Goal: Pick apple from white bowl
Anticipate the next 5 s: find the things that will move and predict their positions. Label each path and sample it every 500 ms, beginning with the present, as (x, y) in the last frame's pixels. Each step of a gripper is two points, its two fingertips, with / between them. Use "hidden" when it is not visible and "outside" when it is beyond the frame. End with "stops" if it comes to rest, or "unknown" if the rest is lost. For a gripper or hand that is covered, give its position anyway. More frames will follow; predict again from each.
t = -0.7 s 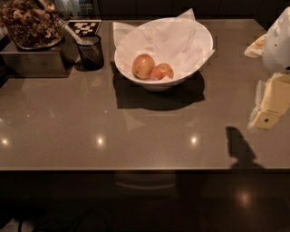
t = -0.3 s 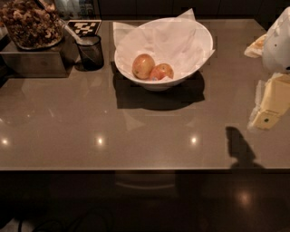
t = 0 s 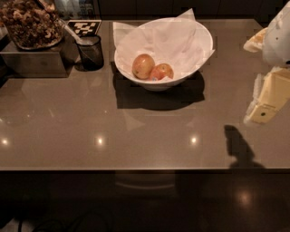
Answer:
robot gripper: (249, 122)/(245, 47) (237, 93)/(249, 26) (231, 82)/(250, 19) (223, 75)/(245, 17) (203, 59)/(227, 14) (193, 58)/(216, 16) (182, 57)/(205, 18) (175, 56)/(196, 20) (175, 54)/(191, 25) (169, 55)/(183, 29) (160, 57)/(174, 33)

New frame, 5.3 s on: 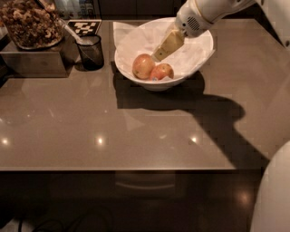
red apple with sticker: (162, 75) (162, 75) (162, 75) (162, 75) (162, 75) (162, 75) (162, 75) (162, 74) (163, 74) (164, 71) (167, 61)
robot gripper: (155, 58)/(169, 34) (158, 65)/(170, 42) (157, 70)/(169, 48) (155, 72)/(168, 50) (155, 75)/(167, 53) (155, 79)/(166, 57) (155, 82)/(165, 60) (155, 82)/(164, 64) (155, 82)/(162, 67) (156, 79)/(163, 64) (159, 68)/(166, 53)

